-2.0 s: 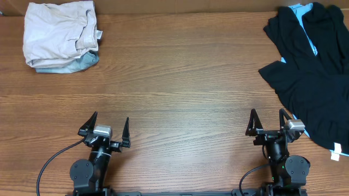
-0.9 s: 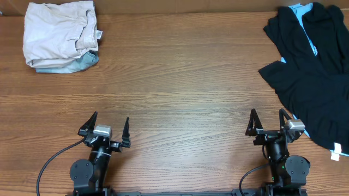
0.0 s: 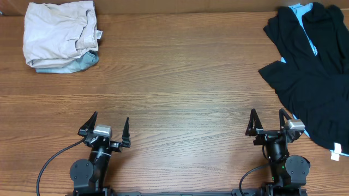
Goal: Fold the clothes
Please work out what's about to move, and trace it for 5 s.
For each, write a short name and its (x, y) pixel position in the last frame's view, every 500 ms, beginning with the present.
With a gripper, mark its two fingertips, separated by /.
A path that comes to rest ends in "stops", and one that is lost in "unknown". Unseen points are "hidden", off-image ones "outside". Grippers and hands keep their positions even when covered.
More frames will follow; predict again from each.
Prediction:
robot's left gripper: (97, 113)/(126, 117) (97, 113)/(126, 117) (97, 113)/(126, 117) (97, 113)/(126, 117) (97, 113)/(126, 117) (97, 107)/(128, 115) (90, 90)/(124, 101) (99, 63)/(126, 70) (111, 74)/(134, 77) (112, 71)/(134, 73) (112, 71)/(134, 73)
robot's right gripper: (253, 110)/(281, 110) (253, 110)/(281, 110) (253, 110)/(281, 110) (253, 110)/(281, 110) (254, 109)/(282, 109) (260, 106)/(291, 102) (266, 90)/(298, 88) (254, 68)/(282, 71) (255, 66)/(282, 72) (260, 72)/(283, 77) (259, 77)/(279, 81)

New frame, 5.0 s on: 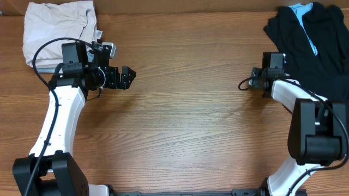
black T-shirt: (306, 79) (306, 79) (306, 79) (299, 78) (266, 84) (241, 99) (246, 100) (263, 91) (260, 97) (257, 103) (255, 105)
robot's left gripper: (112, 71)/(134, 73) (112, 71)/(134, 73) (113, 69)/(134, 72) (112, 66)/(132, 69) (104, 62)/(128, 65) (100, 60)/(125, 62) (109, 52)/(133, 57) (134, 43)/(157, 53) (147, 45)/(168, 58) (160, 65)/(180, 74) (166, 63)/(186, 66)
robot's right gripper: (259, 77)/(279, 81) (267, 79)/(272, 80) (269, 81)/(269, 81) (247, 64)/(247, 64) (165, 109)/(165, 109) (154, 140)/(154, 140) (252, 78)/(252, 78) (295, 64)/(295, 64) (306, 81)/(306, 81) (300, 80)/(300, 80) (283, 68)/(283, 68)

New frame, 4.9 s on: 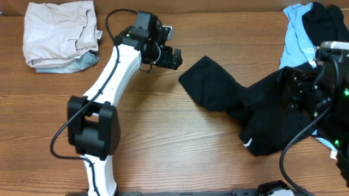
black T-shirt: (255, 105) (255, 105) (255, 105) (233, 88) (191, 69) (213, 89) (201, 111) (191, 91) (189, 87) (188, 84) (187, 81)
robot's left gripper: (161, 58)/(182, 61) (171, 74)/(188, 76) (188, 79)/(192, 80) (158, 42)/(158, 42) (67, 6)/(67, 6) (42, 11)/(42, 11) (55, 18)/(55, 18) (109, 20)/(109, 20) (132, 8)/(134, 7) (121, 14)/(144, 13) (94, 17)/(126, 16)
robot's right gripper: (284, 69)/(284, 69) (283, 70)/(283, 70) (285, 72)/(285, 72) (287, 71)/(287, 71) (313, 55)/(313, 55) outside outside (297, 48)/(297, 48) (283, 30)/(283, 30) (263, 32)/(287, 42) (245, 84)/(272, 94)

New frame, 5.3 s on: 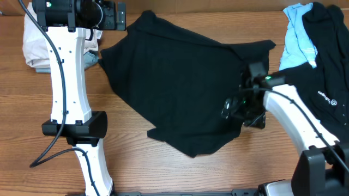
black T-shirt: (187, 81) (187, 82) (205, 91) (210, 95) (212, 96) (209, 97) (198, 98) (190, 99) stops
robot's left gripper: (91, 19)/(123, 19) (91, 17)/(123, 17) (96, 22)/(126, 22) (100, 29)/(129, 29) (148, 50)/(148, 50) (159, 69)/(160, 69) (142, 76)/(142, 76) (127, 85)/(141, 84) (123, 64)/(141, 62) (117, 68)/(135, 65) (119, 66)/(132, 65)
robot's right gripper: (224, 118)/(248, 125) (229, 134)/(234, 136) (265, 135)/(266, 136) (285, 107)/(297, 120) (264, 84)/(279, 94) (261, 83)/(275, 92) (261, 82)/(275, 92) (261, 77)/(276, 86) (262, 74)/(277, 84) stops

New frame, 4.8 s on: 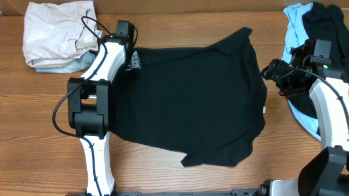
black T-shirt: (189, 99) (187, 98) (187, 98) (187, 98) (187, 98) (187, 98) (187, 98) (187, 98) (187, 98) (186, 102) (185, 107)
robot's left gripper: (117, 68)/(133, 66) (119, 67)/(131, 65) (121, 63)/(126, 63) (123, 65)/(123, 65) (120, 55)/(120, 55) (120, 55)/(120, 55) (120, 55)/(120, 55) (120, 55)/(120, 55) (115, 55)/(116, 55) (106, 47)/(106, 47) (106, 56)/(106, 56)
robot's right gripper: (262, 73)/(277, 83) (262, 72)/(278, 81) (262, 71)/(278, 81) (261, 66)/(275, 74) (229, 33)/(244, 37) (225, 46)/(235, 53) (224, 46)/(231, 53) (227, 46)/(227, 46) (239, 47)/(239, 47) (254, 55)/(254, 55) (258, 85)/(258, 85)

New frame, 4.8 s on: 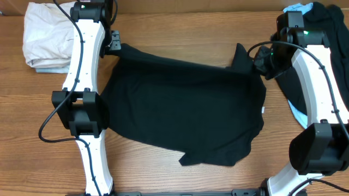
robot's left gripper: (106, 54)/(106, 54) (108, 60)/(108, 60) (107, 59)/(107, 59) (107, 58)/(108, 58) (106, 53)/(107, 53) (107, 52)/(107, 52) (107, 52)/(107, 52) (104, 45)/(105, 45) (99, 55)/(99, 55) (100, 74)/(101, 74) (100, 81)/(104, 80)
robot's right gripper: (258, 74)/(258, 74) (253, 108)/(258, 110) (243, 78)/(256, 82) (234, 85)/(247, 86) (246, 76)/(249, 76) (247, 71)/(258, 74) (245, 76)/(247, 76) (260, 40)/(261, 40) (275, 63)/(276, 63) (267, 94)/(267, 94) (255, 98)/(275, 109)

